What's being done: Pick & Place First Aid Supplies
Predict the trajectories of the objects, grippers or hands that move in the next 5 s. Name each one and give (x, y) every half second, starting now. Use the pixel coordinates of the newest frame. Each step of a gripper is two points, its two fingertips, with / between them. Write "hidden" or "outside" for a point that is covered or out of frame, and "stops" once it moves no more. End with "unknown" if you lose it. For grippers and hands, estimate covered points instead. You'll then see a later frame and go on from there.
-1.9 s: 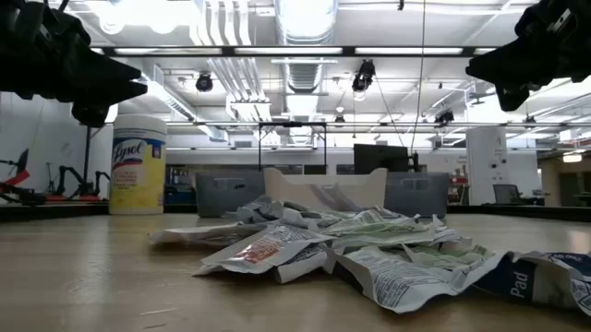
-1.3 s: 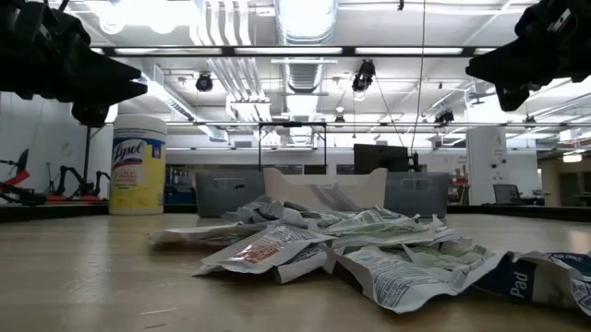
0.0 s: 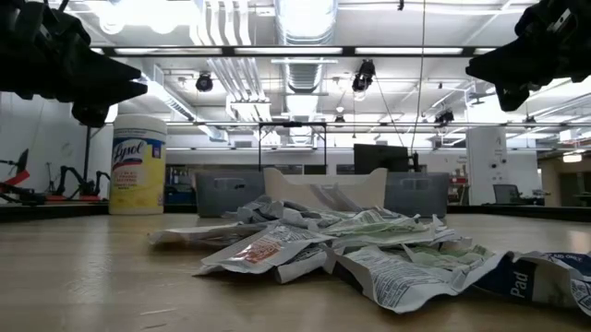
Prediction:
robot's left gripper: (143, 100)/(138, 89) (143, 100)/(138, 89) (143, 100)/(138, 89) (143, 100)/(138, 89) (143, 100)/(138, 89) (144, 95)/(139, 83) (147, 51)/(140, 32) (149, 55)/(142, 35) (157, 90)/(150, 75) (145, 129)/(139, 118) (148, 129)/(143, 120)
robot's right gripper: (467, 68)/(465, 73) (467, 68)/(465, 73) (469, 44)/(466, 51) outside (413, 58)/(411, 64) (414, 134)/(414, 138) (424, 155)/(423, 158) (413, 159)/(412, 163) (408, 156)/(408, 160) (403, 156)/(403, 160) (386, 148)/(387, 157)

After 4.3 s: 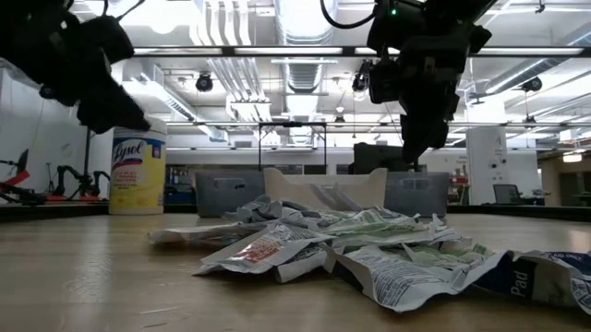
white printed sachet: hidden hidden hidden hidden hidden (399, 213) (398, 191) (396, 155) (394, 119) (401, 154) (404, 190)
robot's right gripper: (408, 157)/(408, 162) (388, 151)/(389, 156) (382, 152)/(384, 163) (390, 179)/(392, 186) (391, 226)/(394, 228) (399, 234)/(401, 234) (403, 205)/(403, 205) (402, 130)/(402, 130) (394, 98)/(394, 98) (402, 140)/(402, 140) (399, 173)/(399, 173)

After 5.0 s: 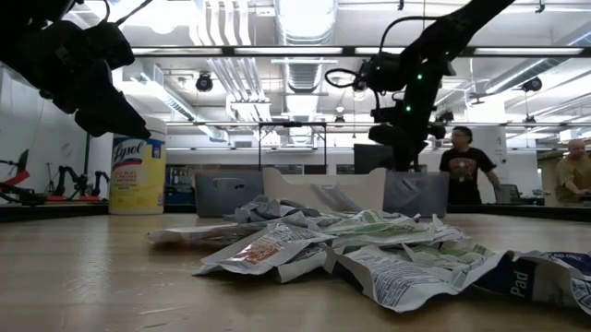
robot's right gripper: (399, 173)/(399, 173) (395, 174)/(398, 172) (415, 111)/(419, 116) (428, 98)/(424, 105) (410, 158)/(402, 163) (429, 208)/(413, 211) (426, 211)/(413, 214) (405, 224)/(394, 224) (404, 235)/(396, 234) (402, 229)/(402, 228) (397, 141)/(397, 141)

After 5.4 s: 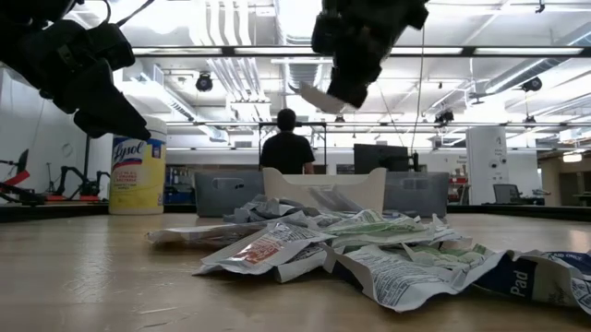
white printed sachet: (319, 99) (385, 119) (396, 169) (398, 187) hidden hidden hidden hidden hidden hidden hidden
robot's right gripper: (325, 110)/(325, 110) (394, 118)/(394, 118) (400, 167)/(400, 167) (406, 190)/(406, 190) (403, 188)/(402, 186) (393, 139)/(394, 144) (395, 57)/(393, 67) (371, 91)/(369, 98) (360, 164)/(357, 169) (371, 215)/(368, 217) (343, 191)/(343, 193)

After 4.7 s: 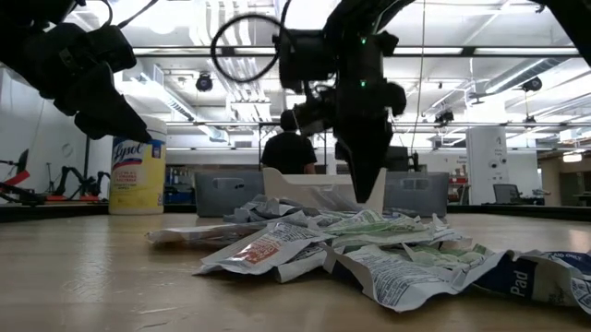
small white packet: hidden hidden hidden hidden hidden hidden (358, 112) (384, 139) hidden hidden hidden
robot's right gripper: (365, 197)/(364, 200) (335, 191)/(336, 193) (342, 208)/(343, 208) (349, 231)/(351, 230) (347, 227)/(348, 226) (338, 189)/(338, 189) (357, 119)/(357, 119) (395, 136)/(395, 136) (404, 175)/(404, 174) (407, 186)/(407, 184) (418, 153)/(421, 154)

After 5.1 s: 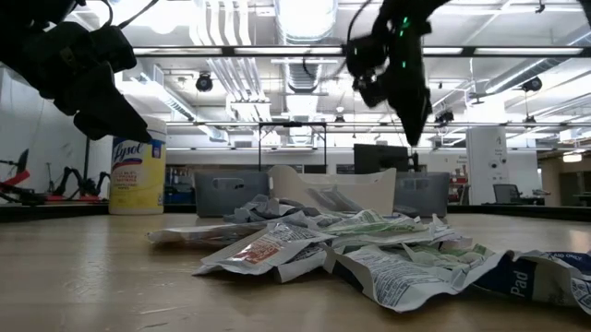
robot's left gripper: (149, 134)/(145, 123) (149, 134)/(145, 124) (149, 134)/(145, 124) (149, 134)/(145, 124) (147, 138)/(143, 129) (147, 139)/(143, 129) (147, 139)/(143, 129) (147, 139)/(141, 131) (145, 141)/(139, 134) stops
robot's right gripper: (411, 140)/(414, 144) (357, 82)/(354, 88) (316, 147)/(315, 148) (298, 186)/(298, 187) (288, 171)/(288, 172) (344, 139)/(341, 144) (332, 158)/(332, 167) (306, 174)/(309, 180) (305, 212)/(311, 214) (306, 225)/(314, 227) (298, 203)/(306, 207)

